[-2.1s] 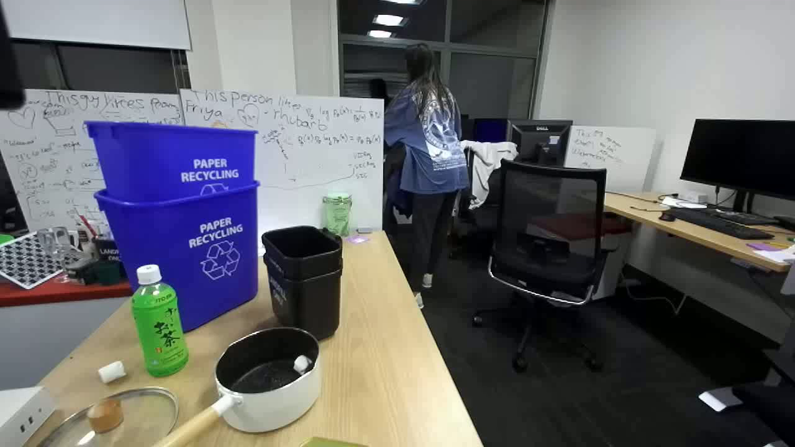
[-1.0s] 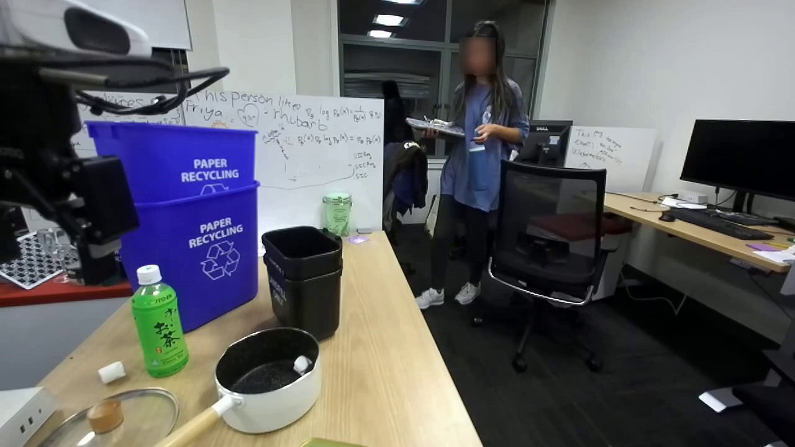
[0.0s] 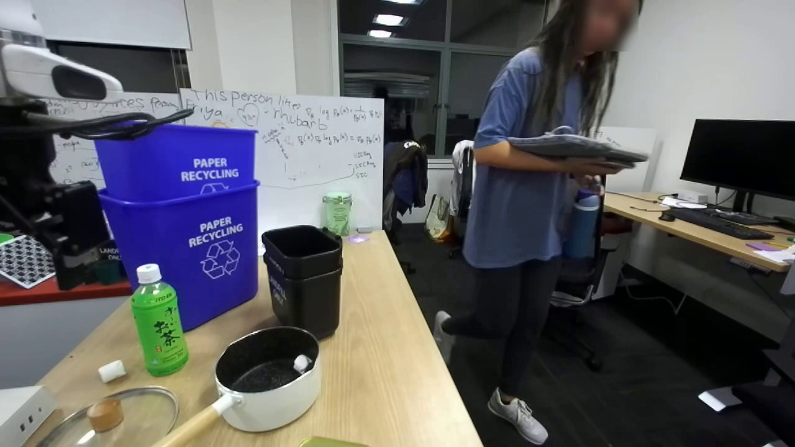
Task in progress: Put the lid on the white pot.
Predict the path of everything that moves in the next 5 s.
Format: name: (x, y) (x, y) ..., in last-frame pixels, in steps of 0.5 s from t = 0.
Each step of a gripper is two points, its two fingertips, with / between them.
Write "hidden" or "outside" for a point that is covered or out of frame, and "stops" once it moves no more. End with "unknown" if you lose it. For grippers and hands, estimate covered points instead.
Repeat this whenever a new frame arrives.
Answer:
glass lid with wooden knob: (104, 431) (104, 431) (104, 431) (104, 431) (104, 431) (104, 431) (104, 431) (104, 431) (104, 431) (115, 418) (146, 390)
grey laptop sleeve: (576, 149) (776, 194) hidden hidden hidden hidden hidden hidden hidden hidden hidden
gripper: (77, 286)/outside (71, 332)/outside (75, 354)/outside (77, 354)/outside (100, 377)/(19, 381) (123, 396)/(48, 406) (124, 409)/(49, 423) (133, 411)/(72, 425) (127, 411)/(97, 418) (136, 400)/(106, 408) (165, 336)/(138, 342)

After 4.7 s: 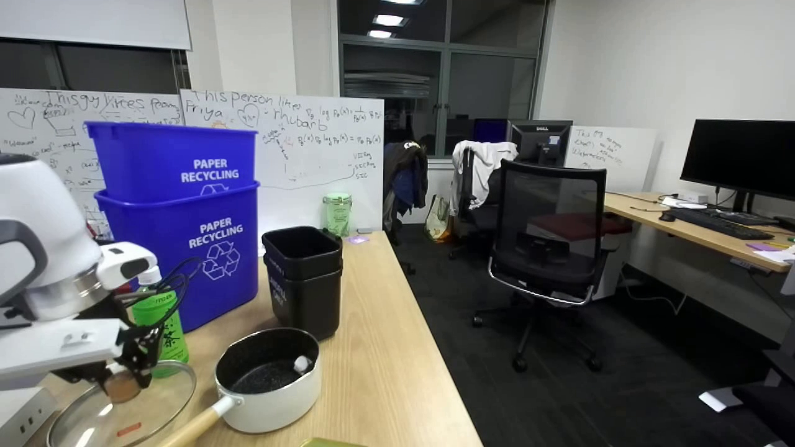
glass lid with wooden knob: (122, 409) (158, 381) (189, 357) (194, 356) (213, 359) (258, 352) (272, 351) (258, 358) (261, 357) (265, 355) (270, 353)
gripper: (146, 380)/(117, 387) (180, 330)/(154, 335) (207, 333)/(183, 338) (209, 332)/(184, 337) (231, 337)/(208, 341) (272, 329)/(251, 330) (291, 332)/(271, 332) (274, 340)/(255, 339) (276, 339)/(257, 337) (281, 337)/(262, 335) (282, 338)/(264, 335)

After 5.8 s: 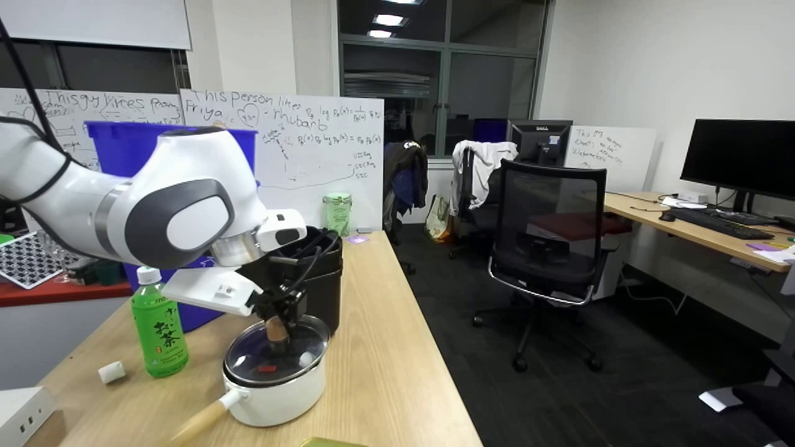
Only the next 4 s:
gripper: (294, 333)/(277, 329) (295, 333)/(277, 329) (297, 328)/(279, 326) (297, 317)/(279, 317) (289, 326)/(271, 325) (291, 330)/(273, 330) (287, 335)/(270, 333) (284, 339)/(269, 334) (285, 346)/(262, 335)

